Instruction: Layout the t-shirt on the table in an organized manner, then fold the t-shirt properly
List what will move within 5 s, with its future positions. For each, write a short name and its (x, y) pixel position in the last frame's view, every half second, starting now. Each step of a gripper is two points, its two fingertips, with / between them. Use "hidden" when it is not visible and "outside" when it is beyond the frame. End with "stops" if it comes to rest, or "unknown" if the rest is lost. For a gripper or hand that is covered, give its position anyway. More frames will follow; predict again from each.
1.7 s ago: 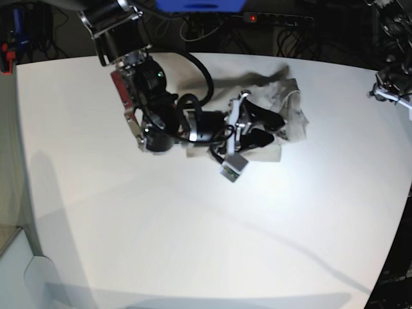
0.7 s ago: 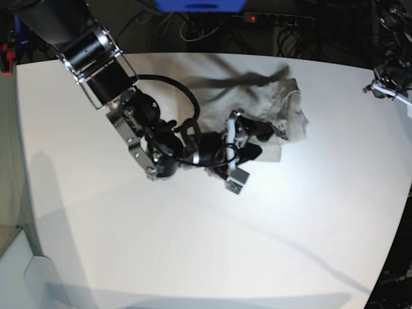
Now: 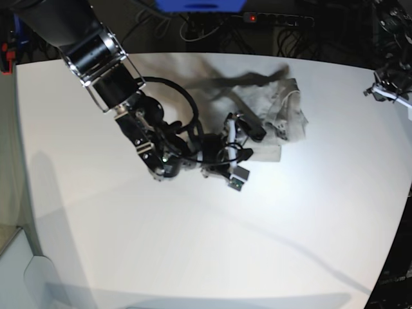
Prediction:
folded grey t-shirt: (240, 118) (240, 120) (238, 125) (236, 127) (235, 127) (235, 127) (234, 127) (232, 129) (228, 129) stops
robot's left gripper: (376, 97)/(376, 97) (376, 100)/(376, 100) (374, 103)/(374, 103) (373, 102)/(372, 102) (372, 103)/(372, 103) (374, 112)/(373, 112) (370, 113)/(369, 113) (370, 112)/(369, 112) (359, 136)/(345, 144) (299, 151)/(285, 160) (297, 138)/(278, 146)
robot's right gripper: (262, 134)/(251, 151) (256, 144)/(255, 146) (241, 162)/(240, 164) (239, 154)/(237, 157) (233, 172)/(215, 192) (226, 145)/(213, 159) (213, 142)/(212, 143) (208, 145)/(207, 145) (193, 151)/(184, 161) (142, 149)/(126, 161) (131, 146)/(115, 156)

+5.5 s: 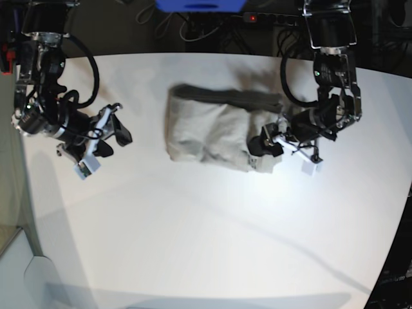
folded grey t-shirt: (224, 129) (202, 133) (189, 128) (173, 127) (158, 126) (154, 129) (153, 132) (153, 135) stops
robot's left gripper: (272, 143)/(253, 149) (245, 148)/(241, 149) (227, 159)/(224, 158) (191, 174)/(188, 170) (162, 167)/(160, 163) (151, 173)/(150, 169) (149, 176)/(148, 172) (149, 187)/(148, 166) (154, 228)/(147, 202) (256, 234)/(237, 214) (353, 167)/(333, 159)
robot's right gripper: (131, 142)/(115, 152) (92, 155)/(75, 161) (26, 148)/(10, 147) (12, 130)/outside (12, 122)/outside (12, 122)/outside (12, 122)/outside (13, 123)/outside (19, 123)/(3, 121) (49, 127)/(32, 128) (95, 121)/(80, 123)

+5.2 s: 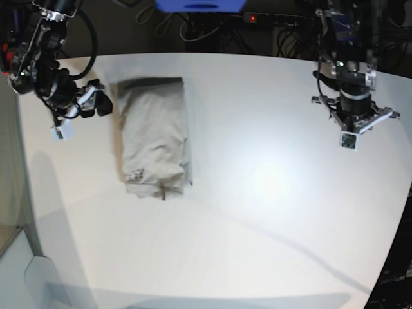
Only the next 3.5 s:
robot's left gripper: (353, 137)/(349, 136) (347, 101)/(347, 101) (313, 48)/(313, 48) (296, 13)/(296, 13) outside outside outside outside
robot's right gripper: (109, 113)/(94, 116) (118, 105)/(103, 107) (61, 89)/(53, 89) (45, 44)/(44, 44) (89, 19)/(88, 19) (126, 7)/(126, 7) outside outside

